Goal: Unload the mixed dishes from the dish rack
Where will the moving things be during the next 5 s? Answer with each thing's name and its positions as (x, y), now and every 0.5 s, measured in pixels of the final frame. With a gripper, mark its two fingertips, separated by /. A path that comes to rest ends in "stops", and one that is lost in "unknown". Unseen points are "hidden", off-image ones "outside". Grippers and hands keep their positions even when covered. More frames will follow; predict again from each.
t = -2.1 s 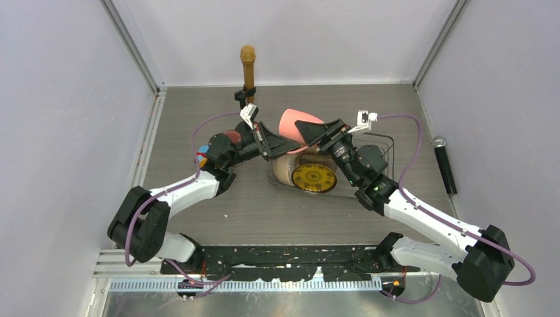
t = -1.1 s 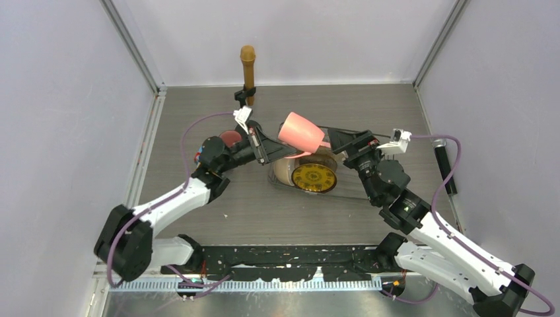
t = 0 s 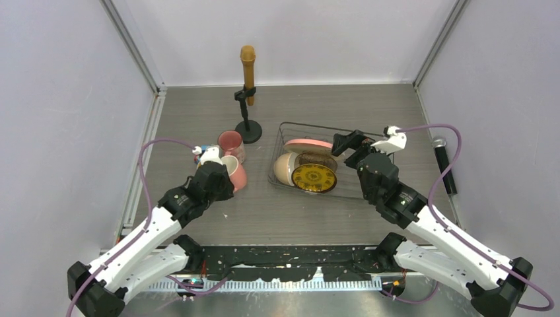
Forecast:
pink and cream plate: (315, 149) (315, 149) (315, 149) (315, 149) (315, 147) (315, 146) (315, 144) (317, 144) (322, 143) (327, 140) (322, 114)
robot's left gripper: (228, 186)/(232, 185) (232, 188)/(236, 188) (233, 191)/(236, 191) (233, 189)/(237, 189) (229, 191)/(241, 190) (221, 191)/(247, 189) (220, 187)/(246, 185) (219, 186)/(246, 185) (219, 183)/(246, 183) (218, 178)/(245, 178) (218, 177)/(243, 177)
robot's right gripper: (336, 135)/(360, 145) (304, 151)/(326, 133) (315, 164)/(327, 143) (318, 152)/(329, 135) (320, 147)/(327, 135) (323, 144)/(328, 134) (324, 142)/(327, 137) (326, 140)/(327, 136) (331, 139)/(332, 134) (337, 136)/(337, 130) (339, 114)/(341, 108)

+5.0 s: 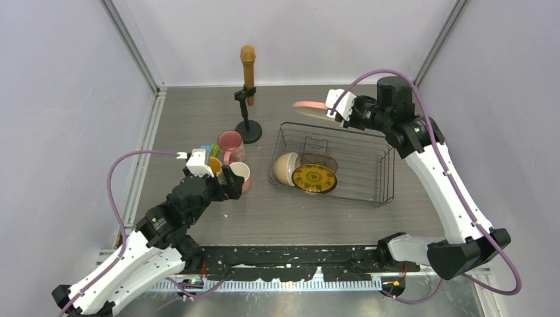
pink and cream plate: (322, 111) (314, 98) (308, 117) (303, 140) (298, 138) (293, 136) (286, 137) (284, 140) (279, 144) (259, 147) (220, 152)
robot's left gripper: (218, 177)/(243, 177) (221, 171)/(247, 171) (236, 161)/(260, 159) (251, 147)/(265, 138) (266, 141)/(273, 135) (273, 138)/(275, 133) (273, 137)/(273, 136) (271, 140)/(271, 139) (266, 141)/(267, 139) (248, 145)/(250, 144) (206, 154)/(209, 152)
robot's right gripper: (339, 112)/(341, 106) (331, 83)/(335, 82) (319, 122)/(322, 124) (319, 128)/(321, 130) (315, 127)/(315, 128) (310, 124)/(310, 126) (300, 127)/(300, 128) (298, 123)/(299, 130) (308, 118)/(314, 126) (329, 120)/(339, 130) (331, 123)/(344, 133)

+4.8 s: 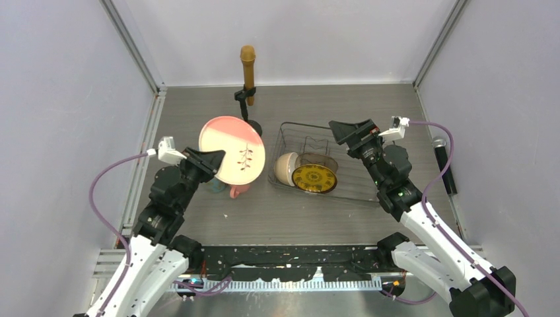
pink and cream plate: (232, 151) (194, 156) (172, 158) (158, 158) (155, 170) (157, 180) (159, 176) (162, 173) (163, 172) (166, 174) (168, 177)
robot's left gripper: (220, 152)/(222, 150) (181, 160)/(184, 157) (160, 167)/(163, 163) (156, 162)/(158, 158) (143, 174)/(144, 169) (151, 187)/(151, 183) (157, 187)/(156, 184) (160, 184)/(159, 180) (163, 183)/(161, 179) (168, 193)/(165, 184) (171, 199)/(167, 186)
robot's right gripper: (331, 122)/(343, 132) (330, 125)/(344, 135) (330, 125)/(344, 134) (327, 127)/(341, 135) stops

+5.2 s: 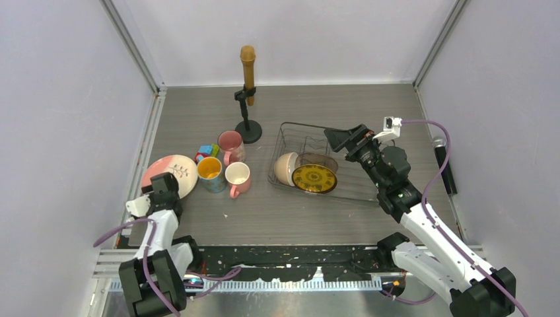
yellow patterned plate: (314, 178) (314, 178) (314, 178) (314, 178) (314, 178) (314, 178) (314, 178) (314, 178) (313, 177) (313, 168) (310, 158)
robot's left gripper: (172, 203)/(167, 185) (173, 211)/(166, 187) (175, 225)/(171, 199) (171, 220)/(167, 193) (189, 173)/(207, 153) (228, 164)/(251, 157) (234, 164)/(257, 161) (233, 161)/(256, 160) (238, 163)/(259, 163) (243, 161)/(263, 163) (250, 159)/(267, 161)
robot's right gripper: (326, 130)/(341, 137) (326, 130)/(341, 137) (325, 133)/(342, 139) (323, 141)/(346, 141) (318, 169)/(339, 162) (314, 177)/(333, 166) (317, 177)/(326, 169) (320, 175)/(324, 171) (321, 173)/(324, 169) (326, 165)/(328, 163) (325, 155)/(327, 153)

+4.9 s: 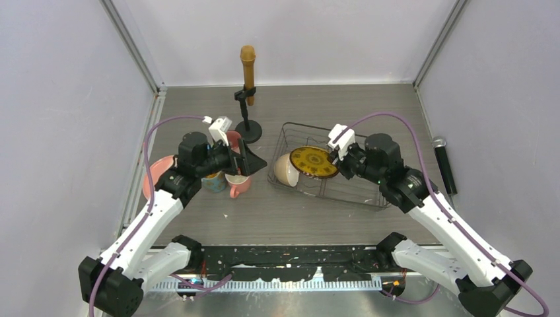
yellow patterned plate: (314, 162) (295, 146) (286, 142) (285, 142) (278, 141) (240, 128) (181, 141) (164, 165) (170, 180) stops
robot's left gripper: (248, 160)/(266, 162) (255, 158)/(270, 159) (261, 153)/(270, 152) (267, 151)/(267, 150) (264, 151)/(264, 151) (228, 141)/(229, 140) (167, 158)/(167, 157) (159, 180)/(159, 179) (167, 194)/(168, 193) (170, 195)/(171, 193) (174, 200)/(174, 196)
robot's right gripper: (328, 158)/(330, 156) (310, 149)/(313, 148) (301, 146)/(303, 146) (300, 148)/(302, 148) (300, 147)/(319, 146) (315, 144)/(336, 145) (321, 148)/(344, 148) (326, 151)/(351, 151) (327, 154)/(353, 152) (326, 157)/(351, 154) (320, 164)/(345, 159)

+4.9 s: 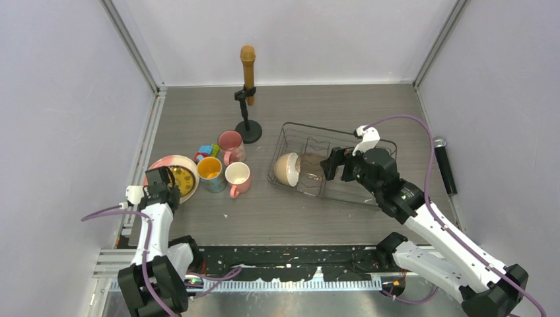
translucent glass plate: (317, 166) (317, 166) (317, 166) (317, 166) (317, 166) (316, 164) (316, 162) (318, 151) (307, 148) (295, 150) (284, 154)
robot's left gripper: (173, 200)/(174, 196) (175, 203)/(176, 189) (170, 201)/(176, 175) (186, 172)/(203, 152) (194, 168)/(215, 153) (193, 165)/(214, 151) (200, 160)/(220, 148) (220, 158)/(236, 149) (255, 163)/(271, 161) (264, 161)/(273, 160) (268, 158)/(269, 158)
robot's right gripper: (321, 163)/(346, 158) (318, 170)/(342, 162) (318, 172)/(341, 162) (321, 171)/(338, 159) (324, 163)/(335, 154) (329, 158)/(332, 156) (333, 157)/(335, 155) (339, 149)/(342, 148) (327, 151)/(329, 150) (308, 159)/(310, 159) (302, 159)/(305, 159)

